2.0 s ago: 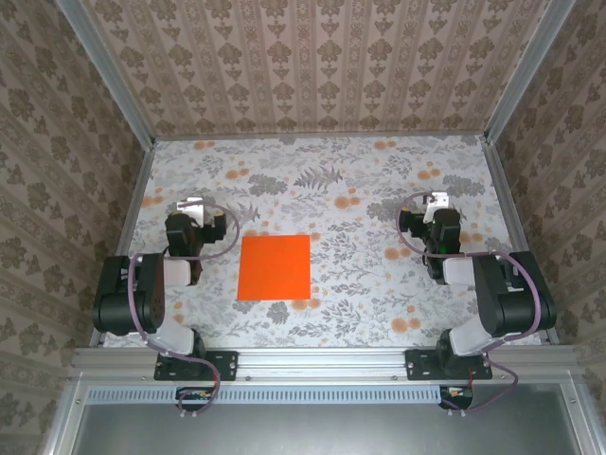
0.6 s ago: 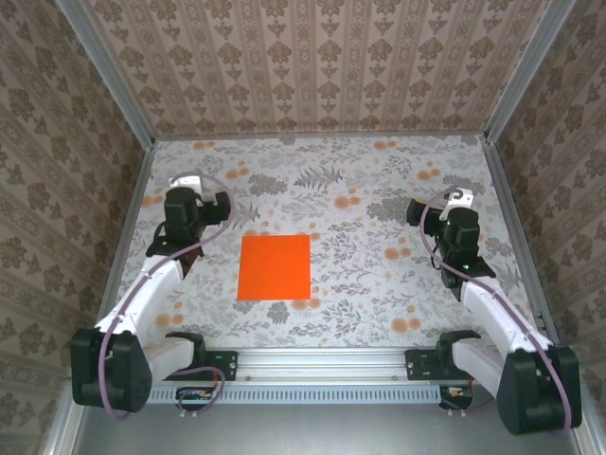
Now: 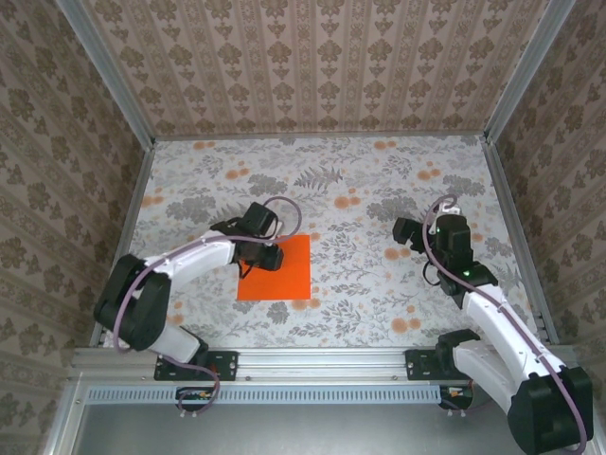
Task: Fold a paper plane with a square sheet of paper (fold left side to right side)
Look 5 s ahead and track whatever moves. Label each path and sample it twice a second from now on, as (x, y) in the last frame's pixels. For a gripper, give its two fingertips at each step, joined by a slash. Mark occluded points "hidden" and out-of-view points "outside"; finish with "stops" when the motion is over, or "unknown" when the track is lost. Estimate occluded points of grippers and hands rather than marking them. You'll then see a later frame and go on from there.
orange paper sheet: (275, 267) (276, 267) (282, 264) (282, 264) (282, 264) (295, 257) (315, 244) (316, 243) (317, 242) (316, 240) (316, 236)
robot's left gripper: (269, 259)/(276, 262) (287, 264)/(290, 265) (314, 250)/(316, 251) (314, 244)/(316, 244) (286, 263)/(289, 264) (297, 261)/(300, 261) (320, 245)/(323, 245) (299, 242)/(307, 243) (293, 259)/(301, 259) stops
robot's right gripper: (401, 221)/(433, 229) (397, 222)/(429, 229) (397, 222)/(429, 229) (396, 223)/(428, 230) (396, 224)/(428, 230) (395, 221)/(428, 228) (393, 222)/(426, 228) (364, 218)/(397, 221) (330, 218)/(360, 217) (320, 228)/(349, 227) (317, 240)/(332, 239)

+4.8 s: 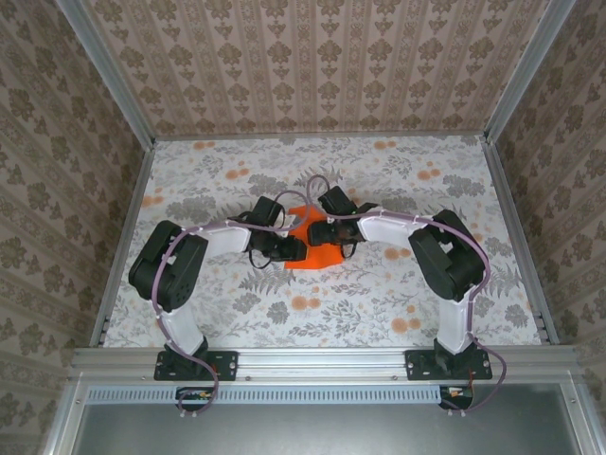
orange paper sheet: (314, 238) (317, 232) (321, 211) (317, 204) (319, 204) (315, 227) (310, 251) (309, 260) (317, 258) stops
robot's left gripper: (297, 257)/(305, 257) (281, 243)/(291, 242) (269, 202)/(282, 205) (289, 182)/(290, 192) (296, 191)/(296, 191) (295, 222)/(295, 222) (285, 250)/(285, 250) (281, 249)/(284, 248) (296, 240)/(305, 237) (311, 242)/(316, 240) (313, 241)/(313, 241)
robot's right gripper: (314, 238)/(338, 236) (319, 232)/(326, 231) (325, 208)/(328, 206) (321, 208)/(322, 205) (325, 205)/(329, 202) (350, 213)/(372, 209) (345, 246)/(352, 246) (336, 258)/(339, 258) (335, 257)/(338, 257) (333, 249)/(342, 250) (319, 241)/(329, 245)

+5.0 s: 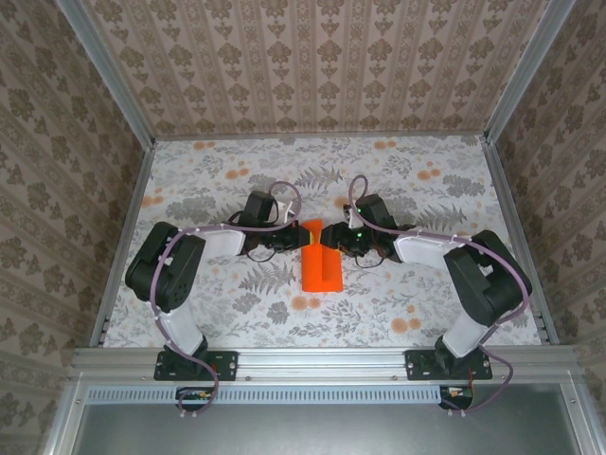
robot's left gripper: (313, 241)/(313, 241) (310, 241)/(313, 240) (297, 247)/(309, 245) (306, 254)/(319, 253) stops
robot's right gripper: (319, 241)/(329, 246) (321, 247)/(321, 247) (339, 252)/(339, 252) (340, 254)/(340, 254) (337, 254)/(342, 255) (351, 239)/(368, 242) (361, 237)/(380, 241) (362, 236)/(380, 241) (362, 238)/(380, 242) stops

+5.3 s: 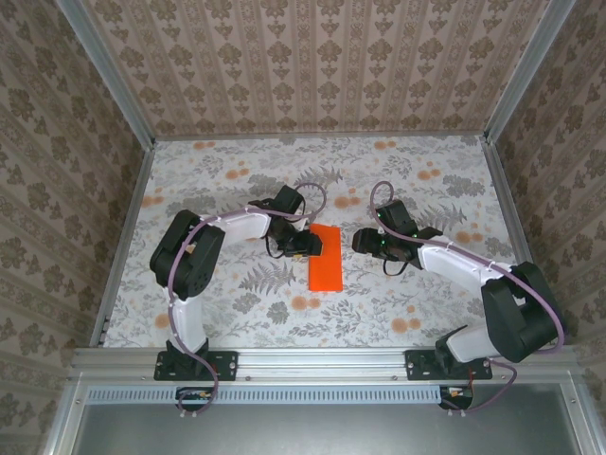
robot's right gripper: (357, 243)/(376, 247) (356, 244)/(374, 248) (341, 251)/(346, 252) (334, 256)/(335, 256) stops

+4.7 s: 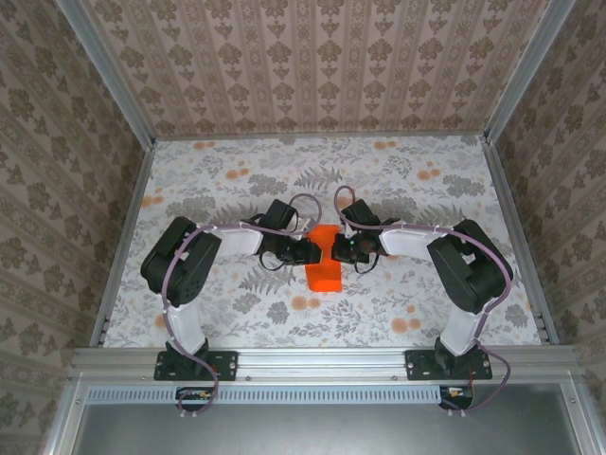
robot's left gripper: (315, 262)/(321, 261) (315, 264)/(320, 263) (315, 264)/(320, 263) (315, 264)/(320, 263) (313, 268)/(318, 268) (308, 283)/(313, 283) (303, 293)/(308, 293) (308, 282)/(313, 282) (310, 292)/(314, 292) (307, 286)/(312, 286) (314, 274)/(318, 274)
robot's right gripper: (335, 257)/(335, 257) (333, 256)/(333, 256) (321, 240)/(321, 241) stops

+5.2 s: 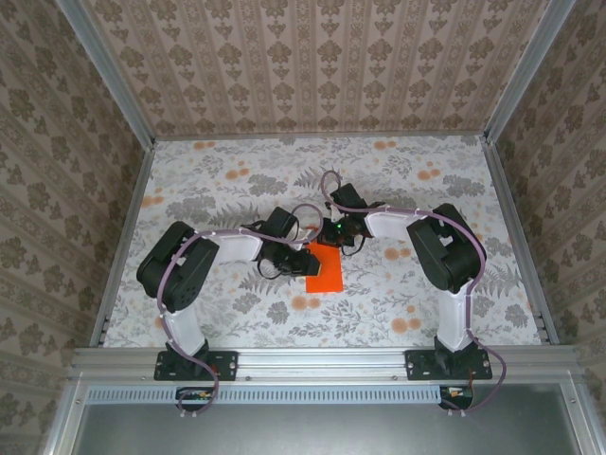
robot's left gripper: (314, 274)/(319, 274) (315, 275)/(320, 274) (315, 275)/(320, 274) (316, 272)/(321, 272) (318, 263)/(321, 263) (314, 257)/(317, 256) (314, 246)/(317, 245) (316, 236)/(320, 235) (317, 227)/(320, 226) (312, 221)/(315, 220) (301, 224)/(306, 222)
robot's right gripper: (320, 242)/(320, 242) (328, 229)/(336, 230) (331, 276)/(332, 276) (333, 279)/(333, 279) (333, 279)/(333, 279) (332, 278)/(332, 278) (333, 278)/(333, 278) (333, 278)/(333, 278) (336, 277)/(336, 277) (339, 276)/(339, 276) (344, 272)/(349, 273)

